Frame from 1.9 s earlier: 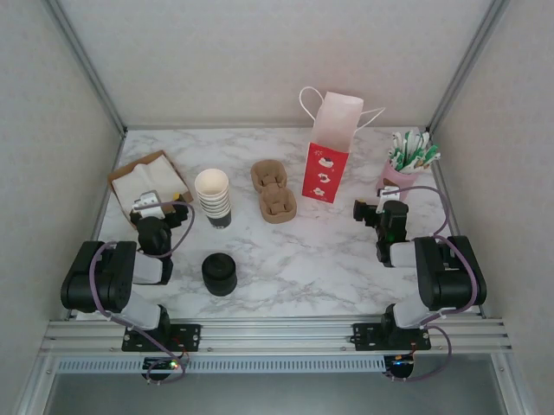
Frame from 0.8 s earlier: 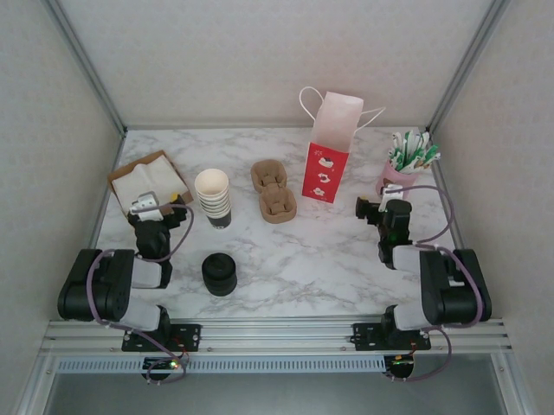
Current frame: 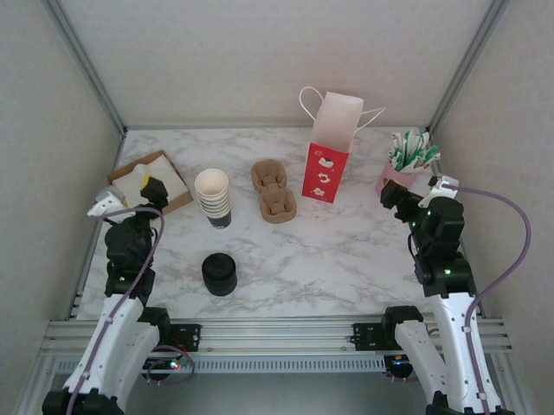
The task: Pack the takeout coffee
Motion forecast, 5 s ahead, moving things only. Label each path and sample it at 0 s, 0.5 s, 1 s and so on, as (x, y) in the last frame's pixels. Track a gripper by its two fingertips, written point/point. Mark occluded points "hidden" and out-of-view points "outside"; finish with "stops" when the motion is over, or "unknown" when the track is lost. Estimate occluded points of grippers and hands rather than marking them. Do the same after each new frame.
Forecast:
white paper cup: (213, 188) (213, 188) (213, 188) (213, 188) (213, 188) (213, 188) (213, 188) (214, 188) (216, 186) (216, 182) (221, 175)
robot's left gripper: (120, 191)/(147, 175) (130, 189)/(151, 170) (152, 169)/(177, 153) (205, 177)/(226, 175) (220, 181)/(232, 181) (224, 184)/(233, 185) (226, 185)/(231, 186) (227, 183)/(227, 183) (228, 181)/(228, 181) (228, 175)/(228, 175) (229, 161)/(229, 161)
robot's right gripper: (394, 182)/(425, 195) (372, 201)/(399, 215) (350, 209)/(371, 219) (316, 219)/(335, 223) (293, 224)/(312, 225) (286, 227)/(306, 227) (276, 224)/(296, 224) (257, 216)/(273, 220) (241, 205)/(254, 212) (238, 202)/(250, 209) (250, 199)/(267, 204)

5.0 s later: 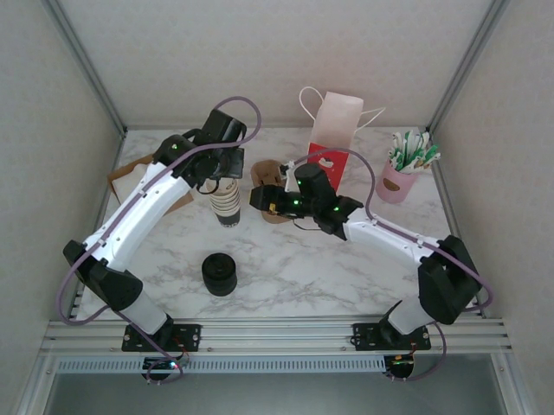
white paper cup: (219, 175) (251, 187) (277, 201) (293, 217) (304, 228) (305, 230) (305, 230) (305, 230) hidden (305, 230) hidden
robot's left gripper: (229, 162)/(229, 162) (251, 166)/(251, 166) (295, 198)/(295, 198) (313, 222)/(313, 222) (319, 227)/(320, 228) (315, 223)/(332, 232) (291, 208)/(323, 218) (212, 208)/(240, 197) (179, 241)/(195, 223) (169, 256)/(179, 240) (172, 275)/(181, 261)
robot's right gripper: (249, 199)/(265, 204) (283, 205)/(311, 209) (347, 222)/(380, 232) (354, 228)/(387, 238) (355, 229)/(387, 240) (356, 230)/(388, 240) (349, 229)/(383, 237) (297, 236)/(328, 231) (231, 256)/(258, 238) (210, 266)/(233, 249) (207, 271)/(229, 254)

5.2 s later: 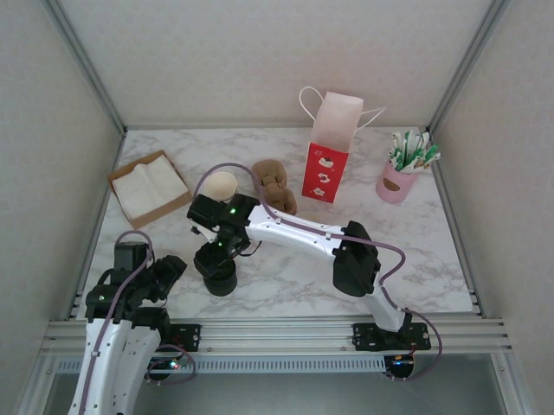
robot's left gripper: (174, 279)/(182, 266) (177, 283)/(185, 272) (181, 286)/(188, 276) (183, 286)/(190, 277) (186, 286)/(192, 277) (193, 285)/(199, 276) (198, 288)/(204, 279) stops

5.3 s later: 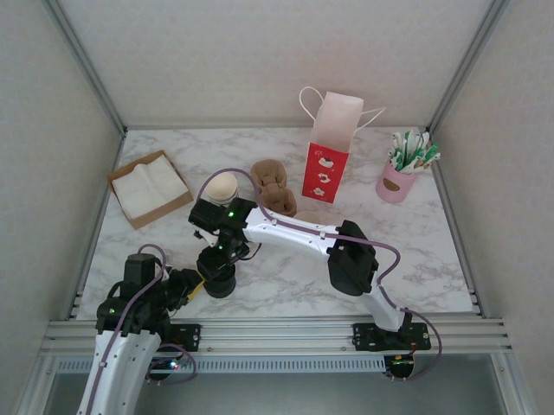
black cup lid: (218, 267) (219, 268) (220, 268) (222, 265) (226, 258) stops
stack of black lids: (219, 277) (219, 277) (220, 277) (223, 274) (226, 267) stops
robot's left gripper: (199, 285)/(202, 279) (200, 286)/(203, 280) (199, 286)/(202, 280) (195, 281)/(198, 275) (207, 274)/(208, 266) stops
robot's right gripper: (210, 274)/(230, 261) (211, 275)/(231, 262) (212, 275)/(231, 263) (215, 272)/(234, 259) (220, 262)/(240, 251) stops

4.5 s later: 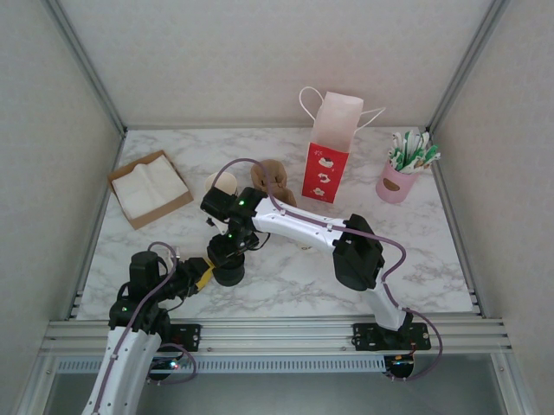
black cup lid: (227, 256) (228, 256) (228, 256) (229, 256) (229, 256) (228, 255) (230, 252) (247, 243) (268, 235) (286, 230) (303, 226)
robot's left gripper: (209, 272)/(212, 265) (209, 273)/(211, 265) (209, 274)/(212, 265) (210, 274)/(212, 264) (210, 274)/(212, 264) (209, 273)/(212, 263) (209, 273)/(212, 264) (189, 260)/(202, 237) (185, 224)/(207, 208) (233, 212)/(261, 208) (234, 206)/(262, 204)
robot's right gripper: (220, 262)/(239, 251) (220, 262)/(240, 251) (221, 262)/(240, 251) (221, 262)/(240, 251) (221, 262)/(240, 252) (220, 261)/(240, 251) (221, 259)/(241, 248) (233, 246)/(254, 235) (280, 225)/(303, 217) (306, 222)/(329, 216) (300, 224)/(321, 218)

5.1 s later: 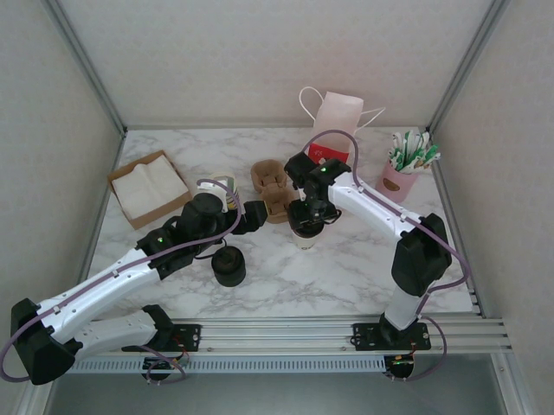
robot's left gripper: (233, 206)/(262, 204) (234, 204)/(263, 202) (235, 207)/(263, 205) (235, 208)/(263, 206) (236, 207)/(264, 204) (236, 206)/(264, 204) (236, 206)/(264, 204) (237, 207)/(264, 205) (252, 213)/(265, 212) (255, 216)/(266, 214) (261, 223)/(269, 222)

